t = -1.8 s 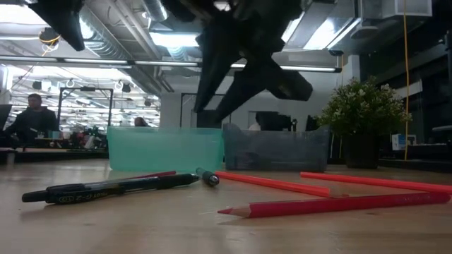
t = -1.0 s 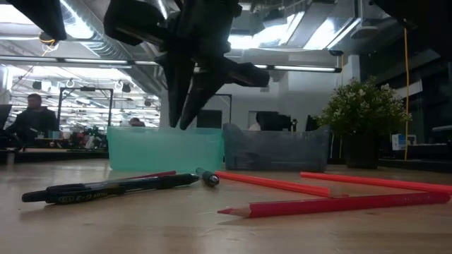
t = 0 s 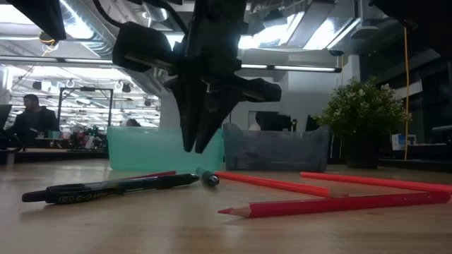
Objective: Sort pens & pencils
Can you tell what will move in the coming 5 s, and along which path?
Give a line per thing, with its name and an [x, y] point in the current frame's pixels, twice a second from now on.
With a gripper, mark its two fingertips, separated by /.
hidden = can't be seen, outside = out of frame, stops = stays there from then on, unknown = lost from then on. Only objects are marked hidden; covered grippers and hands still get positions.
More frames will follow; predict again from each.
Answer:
black pen: [207, 176] [207, 176] [207, 177] [206, 176] [206, 175] [202, 170] [201, 167] [239, 122] [266, 92] [277, 84] [287, 77]
robot's right gripper: [191, 156]/[199, 157] [185, 155]/[204, 157] [191, 184]/[210, 185] [193, 191]/[212, 192] [203, 193]/[207, 193] [192, 174]/[196, 175] [195, 173]/[199, 173] [211, 132]/[214, 132] [249, 93]/[252, 93] [242, 98]/[244, 98] [253, 88]/[255, 88]

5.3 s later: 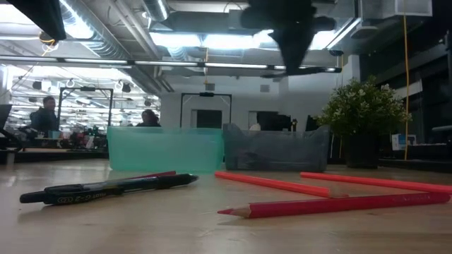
black pen: [294, 73] [296, 97] [276, 99] [281, 128] [270, 131] [271, 157] hidden hidden hidden hidden hidden
robot's left gripper: [62, 41]/[59, 41] [63, 41]/[61, 42] [71, 46]/[70, 46] [79, 51]/[78, 51] [83, 53]/[82, 54] [83, 53]/[82, 54] [83, 53]/[82, 54] [81, 51]/[79, 52] [82, 51]/[81, 52] [83, 53]/[83, 53] [75, 52]/[74, 52]
robot's right gripper: [294, 79]/[296, 79] [292, 102]/[293, 101] [274, 103]/[275, 103] [281, 132]/[281, 131] [269, 133]/[269, 133] [273, 151]/[274, 149] [268, 144]/[271, 141] [215, 64]/[219, 70] [194, 34]/[192, 48] [206, 67]/[200, 78] [191, 118]/[181, 124]

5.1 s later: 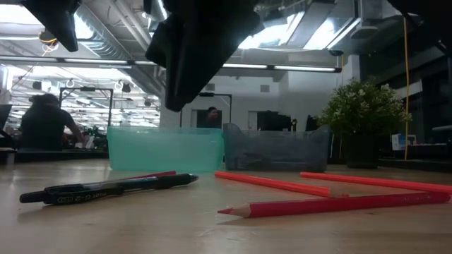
black Pilot G2 pen: [109, 189] [109, 189] [109, 189] [109, 189] [114, 190] [115, 189] [116, 189] [123, 189] [134, 190] [147, 192] [155, 195]
robot's right gripper: [189, 115]/[179, 121] [195, 135]/[182, 137] [169, 155]/[157, 154] [158, 171]/[146, 169] [160, 200]/[147, 198] [158, 200]/[148, 198] [156, 199]/[152, 198] [164, 201]/[162, 201] [178, 188]/[177, 188] [184, 190]/[182, 190] [187, 188]/[180, 188]

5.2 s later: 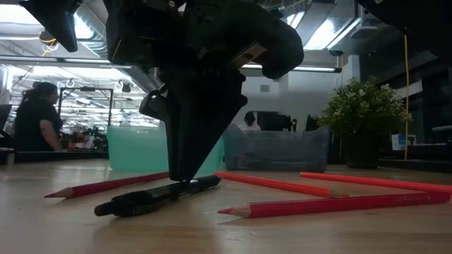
black Pilot G2 pen: [159, 195] [159, 195] [159, 195] [159, 195] [156, 195] [153, 195] [148, 194] [145, 193] [147, 187] [165, 162] [198, 143]
robot's right gripper: [189, 186]/[181, 186] [208, 152]/[198, 154] [213, 160]/[200, 159] [212, 167]/[199, 166] [208, 194]/[194, 192] [201, 195]/[188, 193] [191, 207]/[179, 204] [199, 232]/[188, 230] [192, 220]/[187, 218] [200, 169]/[196, 168] [213, 158]/[211, 157]

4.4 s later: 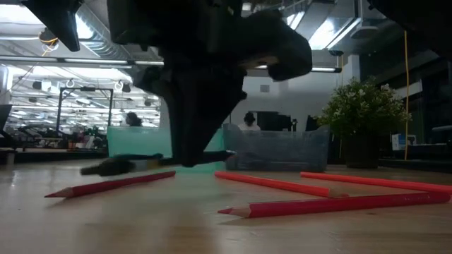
black Pilot G2 pen: [157, 163] [197, 156] [202, 92] [231, 55] [248, 86] [262, 96] [270, 121] [272, 134] [272, 134] hidden hidden
robot's left gripper: [76, 52]/[75, 52] [77, 51]/[76, 52] [76, 51]/[75, 52] [76, 52]/[75, 52] [69, 48]/[67, 48] [65, 46]/[63, 45] [73, 50]/[71, 50] stops
robot's right gripper: [191, 174]/[187, 173] [215, 162]/[212, 161] [215, 98]/[213, 98] [237, 62]/[236, 62] [254, 93]/[254, 93] [272, 103]/[272, 103] [273, 125]/[273, 125] [275, 141]/[275, 141] [274, 141]/[273, 140] [272, 140]/[272, 140] [263, 104]/[262, 105]

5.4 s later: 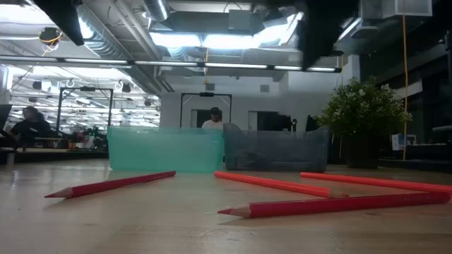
robot's left gripper: [81, 46]/[80, 45] [85, 44]/[84, 43] [89, 43]/[88, 42] [90, 43]/[89, 42] [90, 43]/[89, 42] [90, 43]/[89, 42] [84, 38]/[82, 37] stops
robot's right gripper: [307, 75]/[306, 81] [346, 133]/[350, 136] [346, 173]/[355, 175] [342, 178]/[352, 180] [348, 197]/[357, 197] [354, 199]/[359, 199] [355, 202]/[357, 202] [352, 193]/[352, 193] [350, 189]/[350, 189] [345, 190]/[348, 190] [352, 203]/[357, 203]

